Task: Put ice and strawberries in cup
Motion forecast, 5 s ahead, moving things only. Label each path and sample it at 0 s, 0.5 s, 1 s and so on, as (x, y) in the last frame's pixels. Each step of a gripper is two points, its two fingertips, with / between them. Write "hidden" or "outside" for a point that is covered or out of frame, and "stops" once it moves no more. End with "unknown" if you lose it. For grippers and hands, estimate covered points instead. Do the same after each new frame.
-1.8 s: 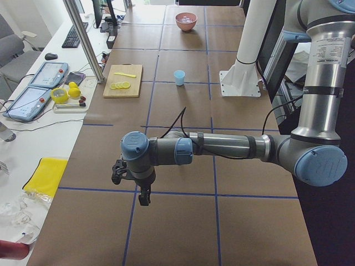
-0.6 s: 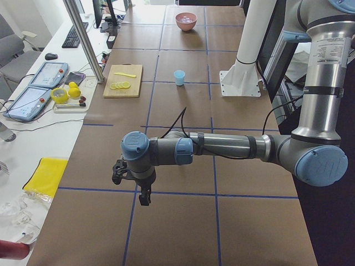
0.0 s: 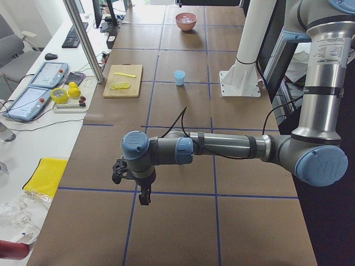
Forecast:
robot's right gripper: (180, 10)/(178, 6) (180, 15)/(177, 11) (181, 17)/(177, 14) (182, 20)/(179, 17) (182, 21)/(180, 19) (183, 21)/(180, 19) (183, 22)/(181, 20) stops

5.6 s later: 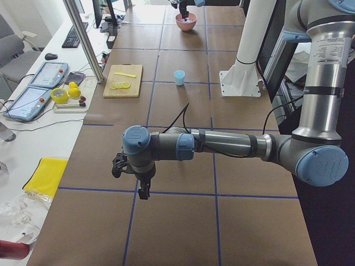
robot's right gripper: (185, 22)/(183, 20) (185, 23)/(183, 21) (186, 23)/(183, 21) (185, 23)/(184, 22) (184, 20)/(183, 19) (181, 13)/(179, 12) (176, 22)/(175, 21) (181, 45)/(181, 43) (184, 62)/(184, 61) (183, 68)/(183, 66) (182, 71)/(181, 69)

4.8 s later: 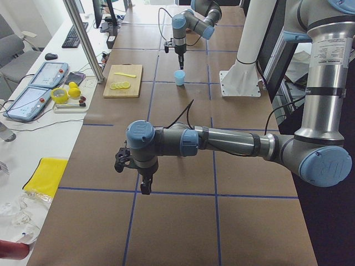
robot's left gripper: (149, 191)/(153, 171) (149, 191)/(153, 170) (149, 191)/(153, 170) (149, 190)/(153, 170) (148, 190)/(152, 169) (148, 187)/(151, 167) (147, 185)/(151, 165) (149, 181)/(152, 161) stops
robot's right gripper: (182, 70)/(182, 68) (182, 73)/(181, 71) (182, 74)/(181, 71) (181, 73)/(180, 67) (177, 57)/(177, 50) (177, 38)/(179, 32) (179, 28)/(181, 21) (183, 18)/(184, 12) (187, 14)/(187, 9) (187, 15)/(187, 10) (189, 18)/(189, 13)

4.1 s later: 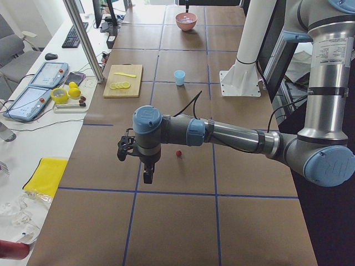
robot's right gripper: (187, 14)/(187, 9) (188, 15)/(188, 11) (189, 18)/(189, 15) (189, 21)/(188, 17) (188, 23)/(187, 19) stops

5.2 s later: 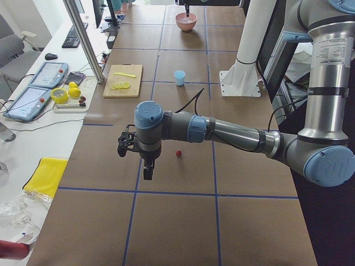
robot's right gripper: (187, 19)/(187, 17) (181, 15)/(181, 13) (178, 33)/(178, 31) (181, 57)/(181, 55) (181, 73)/(181, 71) (182, 75)/(183, 73) (181, 75)/(182, 69) (176, 57)/(178, 50) (179, 36)/(179, 29) (179, 21)/(176, 14) (178, 11)/(173, 5)

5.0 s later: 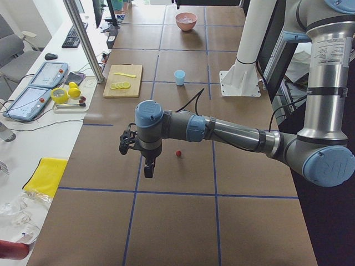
robot's right gripper: (178, 11)/(173, 5) (180, 11)/(174, 6) (183, 13)/(177, 9) (184, 16)/(179, 12) (184, 17)/(179, 13) (186, 18)/(181, 15) (187, 19)/(182, 16) stops

